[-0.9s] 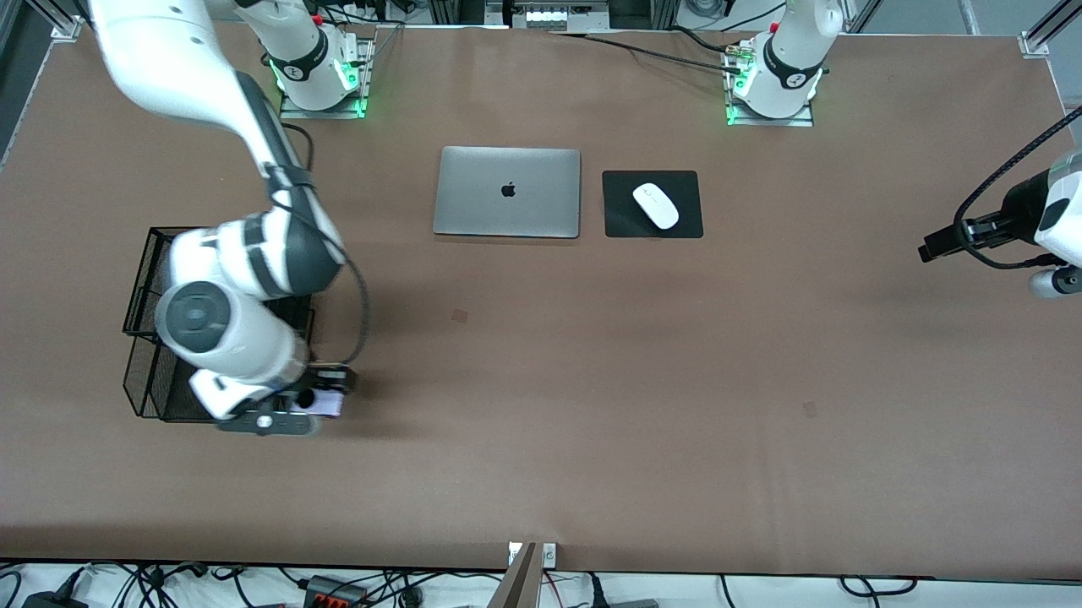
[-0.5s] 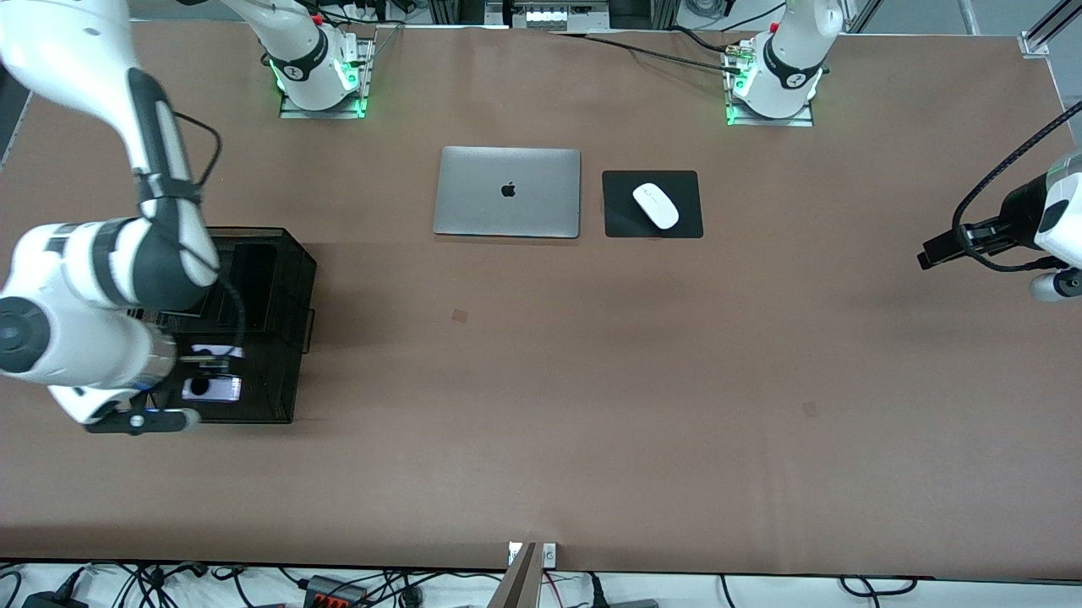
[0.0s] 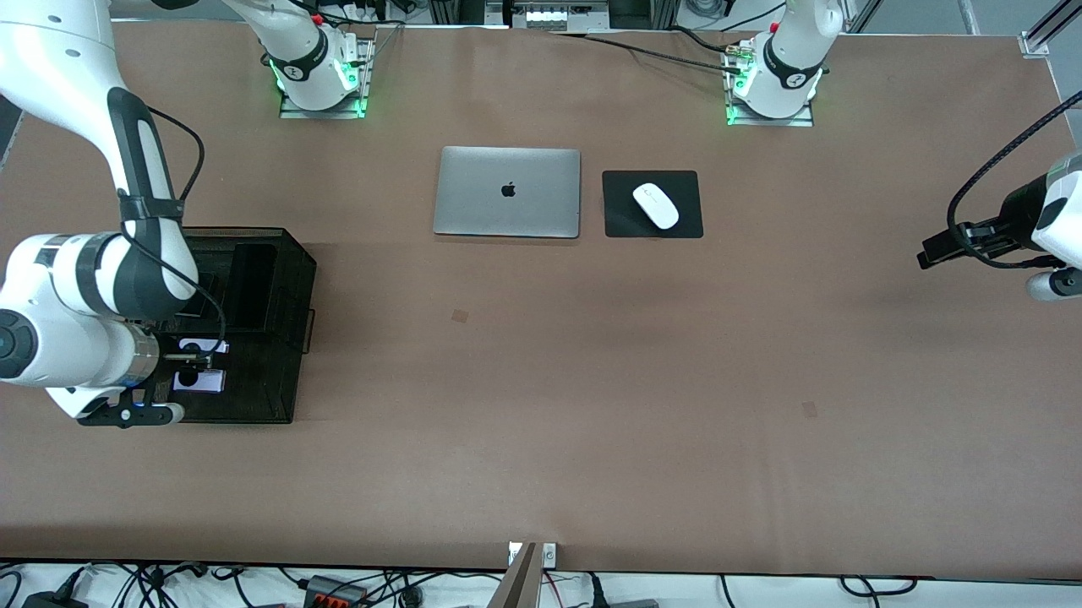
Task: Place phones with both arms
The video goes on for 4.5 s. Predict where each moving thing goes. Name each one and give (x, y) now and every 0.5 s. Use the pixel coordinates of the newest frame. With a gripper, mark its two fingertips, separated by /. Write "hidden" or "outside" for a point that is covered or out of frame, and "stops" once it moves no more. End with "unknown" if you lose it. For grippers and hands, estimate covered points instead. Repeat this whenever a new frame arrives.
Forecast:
robot's right gripper: (181, 364)/(225, 364) (196, 366)/(239, 365) (155, 367)/(210, 367) (100, 324)/(161, 325) (71, 311)/(134, 316) (40, 293)/(108, 300) (43, 270)/(111, 278) (68, 257)/(132, 265) (76, 240)/(139, 246) (68, 237)/(133, 242)

